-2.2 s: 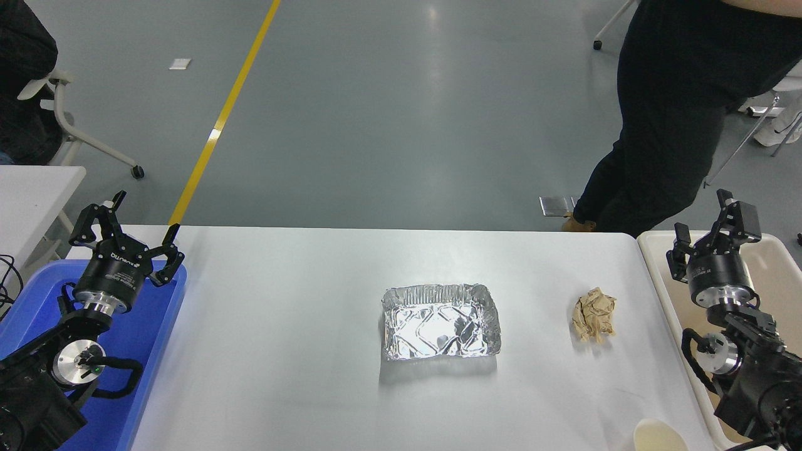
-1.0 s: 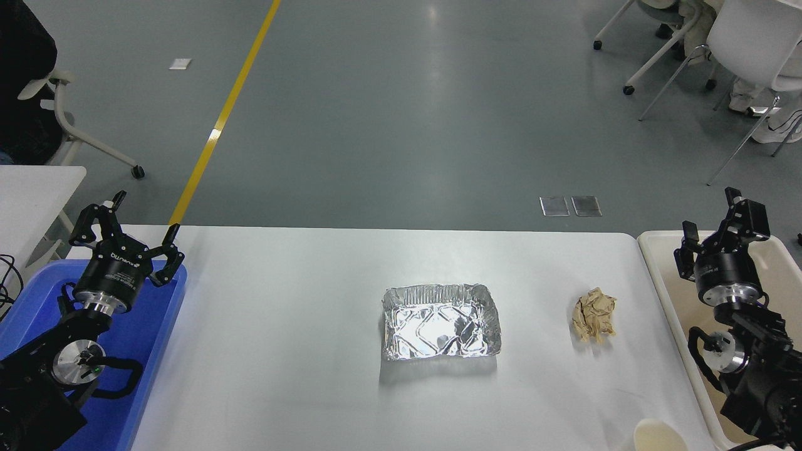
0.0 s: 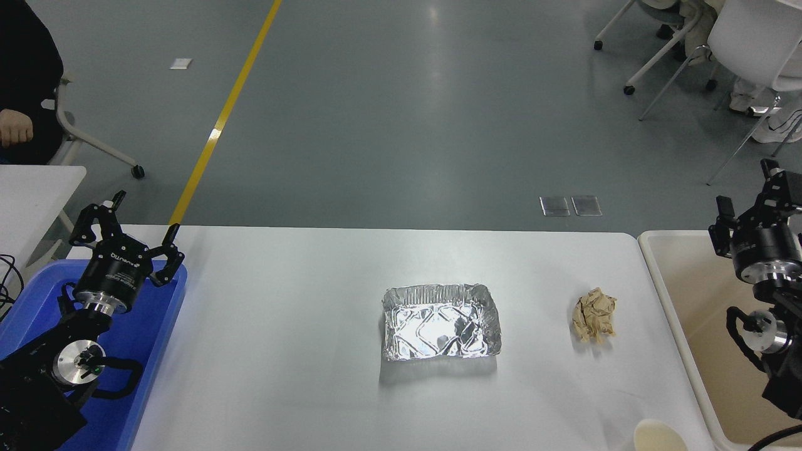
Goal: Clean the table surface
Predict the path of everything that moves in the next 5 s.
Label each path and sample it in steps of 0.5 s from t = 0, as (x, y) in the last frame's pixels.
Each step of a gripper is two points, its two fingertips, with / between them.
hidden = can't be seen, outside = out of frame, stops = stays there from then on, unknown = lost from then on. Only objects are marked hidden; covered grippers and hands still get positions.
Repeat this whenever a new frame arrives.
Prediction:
right gripper: (722, 197)/(767, 160) (739, 187)/(752, 138) (754, 195)/(727, 159) (701, 227)/(699, 222) (724, 335)/(718, 328) (759, 349)/(725, 391) (718, 364)/(694, 409) (695, 384)/(676, 433) (692, 399)/(671, 445) (686, 403)/(663, 445) (676, 414)/(662, 440)

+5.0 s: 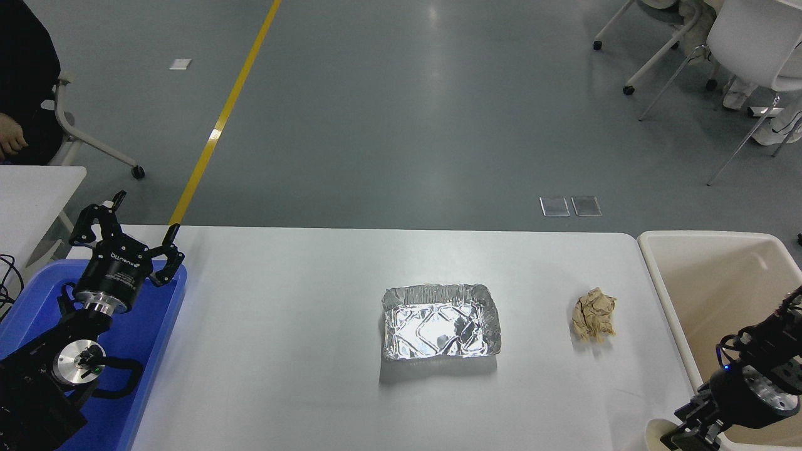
white paper cup: (652, 426) (659, 423) (660, 421) (644, 400) (615, 351) (593, 275) (625, 189) (701, 146) (756, 180) (797, 223) (795, 278)
right gripper: (675, 415)/(662, 440) (675, 426)/(668, 438) (671, 429)/(667, 435) (651, 393)/(647, 399) (624, 337)/(621, 343) (613, 267)/(611, 272) (649, 189)/(645, 192) (714, 151)/(709, 154) outside outside outside

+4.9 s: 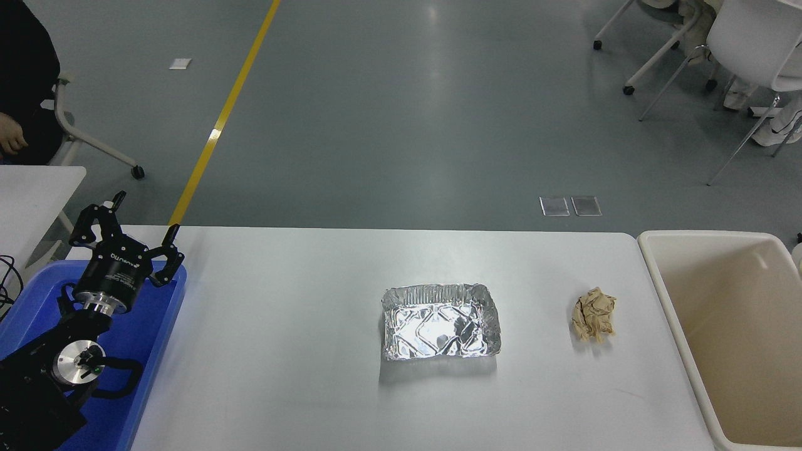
white paper cup: (801, 263) (777, 326) (759, 354) (754, 357) hidden hidden hidden hidden hidden hidden hidden
right gripper: outside (767, 321)/(776, 313) (748, 348)/(757, 340) (745, 350)/(754, 343) (753, 330)/(763, 323) (774, 273)/(786, 267) outside outside (727, 157)/(751, 122) (678, 166)/(728, 126) (648, 204)/(695, 167)

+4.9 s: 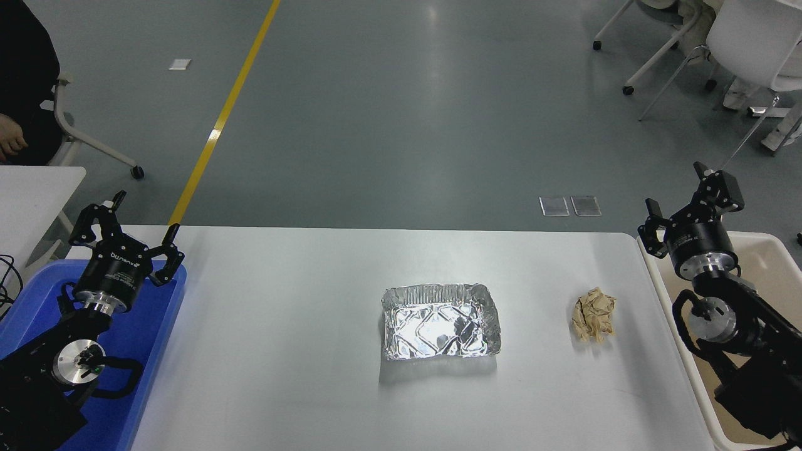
right gripper: (650, 200)/(698, 163) (635, 223)/(682, 188) (637, 210)/(679, 172) (634, 191)/(655, 144) (603, 180)/(589, 140) (531, 211)/(510, 199) (488, 250)/(483, 254) (485, 297)/(480, 301) (478, 312)/(473, 317) (480, 319)/(474, 324) (474, 326)/(471, 331)

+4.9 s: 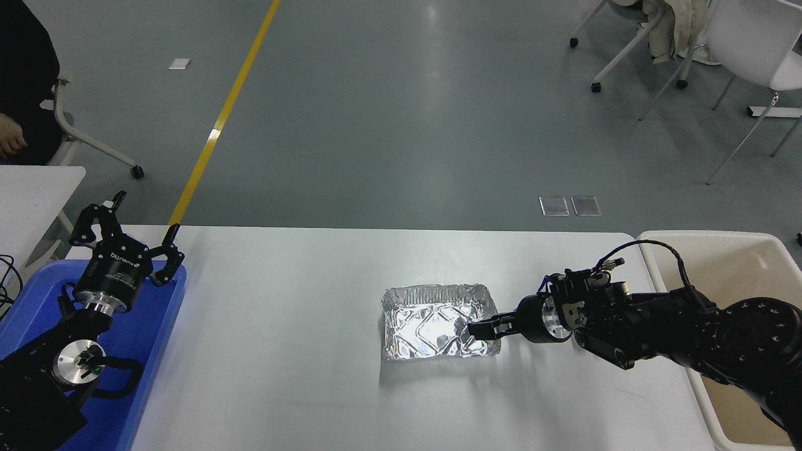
aluminum foil tray: (441, 322) (440, 349) (435, 334) (443, 285) (475, 203) (530, 142) (618, 112) (709, 128) (776, 151) (797, 199) (800, 246)
right gripper: (474, 326)/(469, 330) (477, 326)/(482, 336) (476, 311)/(481, 319) (487, 273)/(488, 278) (520, 209)/(516, 212) (574, 161)/(570, 165) (657, 142)/(652, 146) (745, 164)/(740, 167) outside outside outside

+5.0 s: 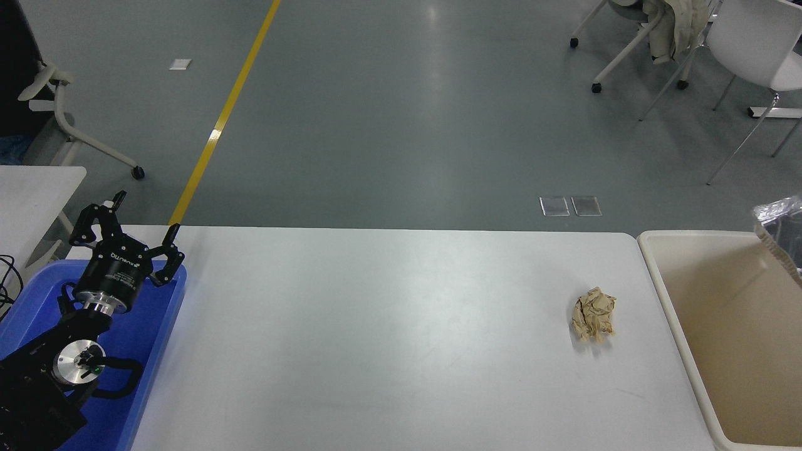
aluminum foil tray: (800, 247) (788, 283) (767, 313) (753, 324) (746, 329) hidden hidden hidden hidden hidden hidden
right gripper: outside outside outside (791, 348)/(797, 345) (778, 353)/(791, 348) (775, 344)/(789, 339) outside outside outside (758, 106)/(799, 71) (690, 125)/(749, 81)

